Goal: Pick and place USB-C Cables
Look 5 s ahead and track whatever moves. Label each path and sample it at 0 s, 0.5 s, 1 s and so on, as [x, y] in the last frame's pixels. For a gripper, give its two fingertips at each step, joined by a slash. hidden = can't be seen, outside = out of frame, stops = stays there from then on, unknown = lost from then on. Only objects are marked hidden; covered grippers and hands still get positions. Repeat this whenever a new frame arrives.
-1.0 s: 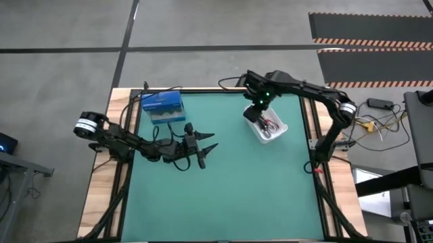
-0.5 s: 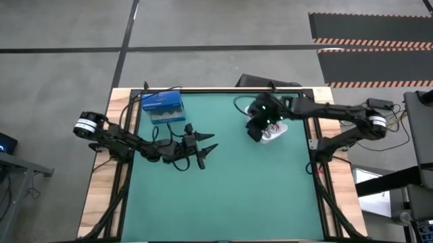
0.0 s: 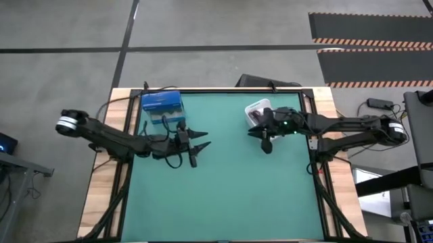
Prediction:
robot's left gripper: [209, 134]/[212, 141] [197, 136]/[198, 139] [188, 140]/[188, 140] [178, 143]/[178, 143] [168, 142]/[168, 142] [171, 145]/[171, 145] [172, 145]/[172, 145] [174, 146]/[174, 146] stops
robot's right gripper: [248, 133]/[248, 131] [254, 134]/[254, 132] [264, 134]/[264, 132] [269, 133]/[269, 131] [274, 132]/[274, 130] [274, 135]/[274, 133] stops

